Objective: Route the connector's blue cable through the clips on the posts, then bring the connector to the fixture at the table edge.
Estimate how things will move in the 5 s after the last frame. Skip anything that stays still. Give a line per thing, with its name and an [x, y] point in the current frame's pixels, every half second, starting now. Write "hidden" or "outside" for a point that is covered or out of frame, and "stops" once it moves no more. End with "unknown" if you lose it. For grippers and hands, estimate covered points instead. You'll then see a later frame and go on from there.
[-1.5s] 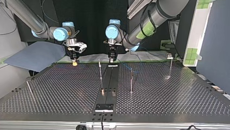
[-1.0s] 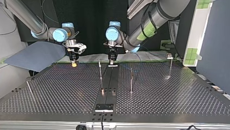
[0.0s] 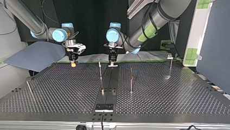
small grey cable connector: [75, 65] [74, 65] [73, 65] [72, 66] [72, 68] [71, 71] [72, 72] [73, 72] [74, 71] stops
robot's left gripper: [112, 65] [112, 64] [113, 68] [113, 72] [113, 74] [112, 75] [112, 75] [111, 74] [109, 73] [108, 67] [106, 61]
robot's right gripper: [75, 64] [74, 64] [73, 65] [72, 65] [71, 67] [71, 71] [72, 71] [73, 71] stops

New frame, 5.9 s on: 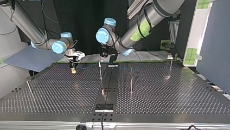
robot's left gripper: [103, 59] [101, 57] [101, 57] [101, 57] [104, 58] [112, 55] [111, 46] [106, 35] [110, 31] [113, 31] [119, 34]

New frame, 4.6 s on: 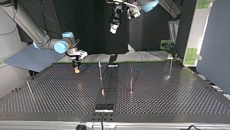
thin blue cable: [126, 69] [126, 69] [126, 70] [126, 70] [124, 70] [120, 69] [114, 67] [108, 65] [102, 64] [105, 65] [106, 66]
small grey cable connector: [79, 70] [79, 70] [80, 70] [80, 70] [77, 71] [69, 71] [54, 73] [39, 74] [23, 75] [29, 73] [31, 73]
robot's left gripper: [113, 32] [121, 34] [130, 35] [132, 38] [132, 38] [136, 37] [136, 37] stops
robot's right gripper: [79, 70] [79, 70] [80, 70] [80, 70] [76, 71] [68, 71] [59, 70] [44, 74] [23, 75] [28, 72] [31, 72]

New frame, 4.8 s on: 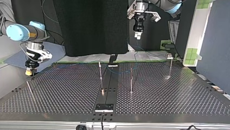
robot's right gripper: [31, 72] [30, 71] [23, 70] [28, 74] [32, 76] [31, 74] [29, 74] [29, 75] [32, 76] stops

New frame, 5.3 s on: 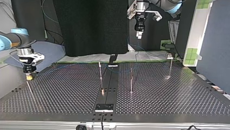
thin blue cable: [107, 67] [107, 67] [107, 67] [107, 67] [107, 67] [106, 66] [106, 66] [106, 66] [114, 70] [118, 68] [118, 67]
small grey cable connector: [32, 77] [32, 77] [32, 77] [31, 78] [31, 78] [30, 78] [29, 77] [28, 77] [84, 48] [98, 41] [98, 41]
robot's right gripper: [32, 77] [31, 78] [32, 78] [32, 78] [31, 78] [30, 78] [29, 77] [27, 76] [25, 76] [24, 72] [28, 72]

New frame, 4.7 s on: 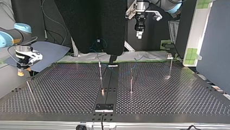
robot's right gripper: [24, 72] [32, 69] [46, 60] [60, 55] [71, 55] [79, 52] stops

